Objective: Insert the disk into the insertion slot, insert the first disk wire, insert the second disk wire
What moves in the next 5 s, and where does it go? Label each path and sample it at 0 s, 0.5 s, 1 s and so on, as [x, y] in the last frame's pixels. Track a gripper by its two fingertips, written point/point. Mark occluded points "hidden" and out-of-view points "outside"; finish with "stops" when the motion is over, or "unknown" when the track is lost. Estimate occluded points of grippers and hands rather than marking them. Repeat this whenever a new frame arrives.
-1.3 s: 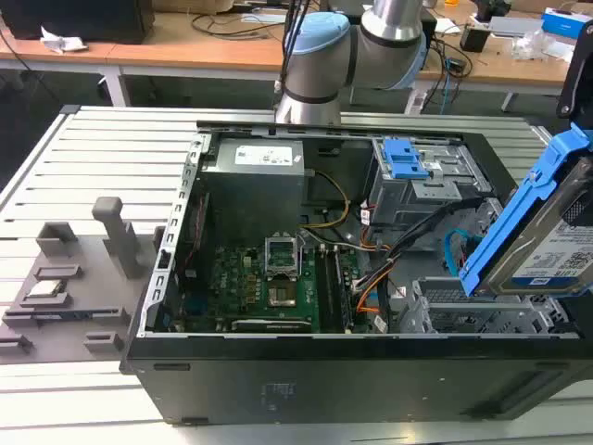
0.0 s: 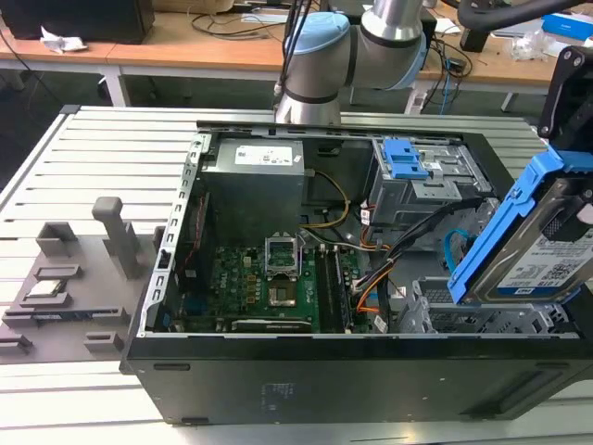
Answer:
hard disk in blue caddy: [557, 233] [546, 235] [536, 236] [525, 238] [515, 240] [506, 247] [499, 257] [493, 265] [487, 274] [478, 287] [469, 300]
black Robotiq gripper: [553, 218]/[562, 228] [543, 221]/[551, 231] [532, 224]/[540, 234] [522, 227]/[529, 236] [511, 230]/[518, 239] [503, 235]/[509, 245] [496, 245]/[503, 254] [490, 253]/[497, 262] [485, 259]/[491, 268] [481, 258]/[489, 271] [476, 257]/[486, 274]

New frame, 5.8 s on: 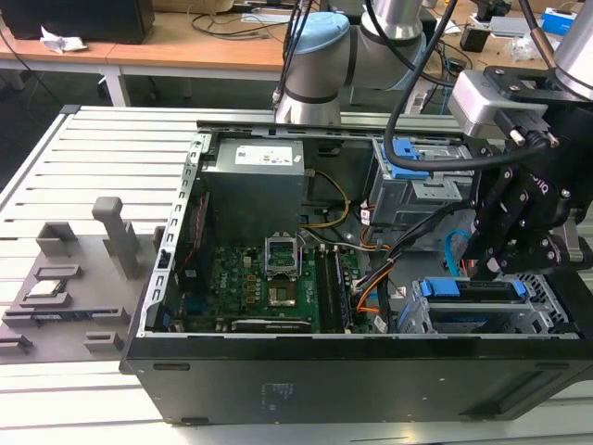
black Robotiq gripper: [470, 256]/[482, 278] [470, 260]/[476, 270] [479, 259]/[486, 269] [495, 257]/[501, 267] [492, 250]/[499, 262] [489, 242]/[498, 256] [486, 235]/[496, 251] [484, 228]/[494, 246] [483, 231]/[493, 249] [482, 235]/[493, 252] [481, 237]/[491, 255]

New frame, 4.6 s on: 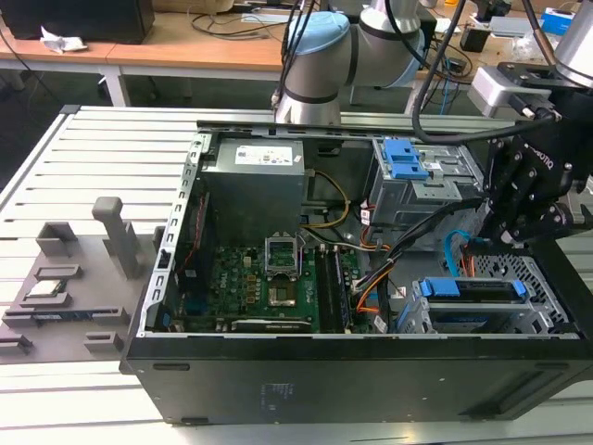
red and orange power wire with black connector: [480, 253] [480, 253] [480, 253] [480, 253] [482, 258] [485, 262] [487, 267] [489, 271] stops
black Robotiq gripper: [482, 235]/[493, 253] [481, 237]/[491, 255] [481, 240]/[489, 255] [483, 244]/[488, 254] [485, 251]/[490, 261] [487, 258]/[492, 269] [489, 266]/[494, 276] [490, 272]/[496, 282] stops

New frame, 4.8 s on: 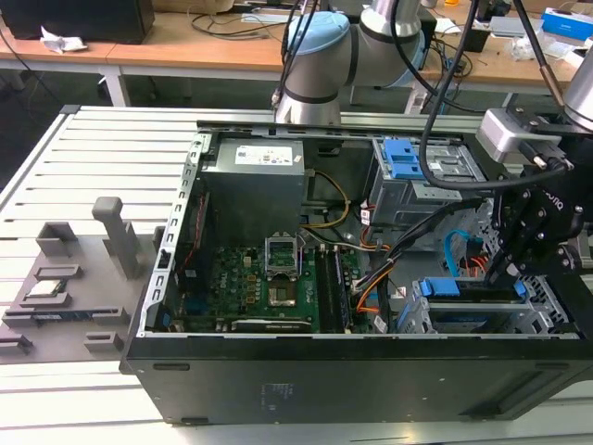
black Robotiq gripper: [488, 275]/[494, 285] [487, 276]/[493, 286] [487, 277]/[492, 287] [491, 270]/[497, 280] [496, 261]/[502, 271] [502, 251]/[508, 261] [508, 242]/[514, 252] [505, 235]/[519, 254] [498, 231]/[513, 251] [484, 232]/[498, 252] [463, 236]/[476, 255]

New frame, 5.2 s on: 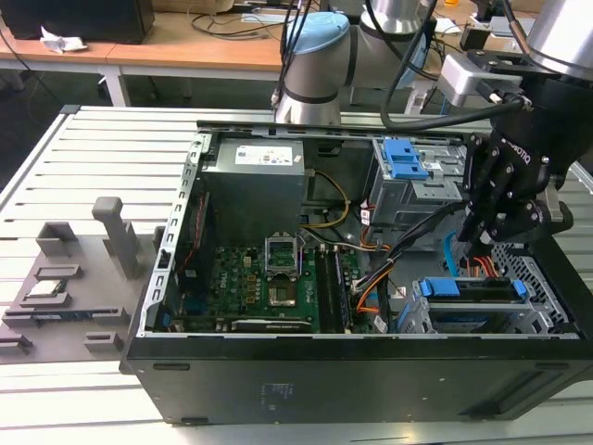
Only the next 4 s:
blue SATA wire: [461, 247] [460, 247] [461, 252] [462, 260] stops
black Robotiq gripper: [464, 237]/[475, 254] [466, 243]/[474, 255] [468, 254]/[474, 264] [470, 270]/[476, 280] [470, 272]/[477, 282] [471, 273]/[478, 284] stops

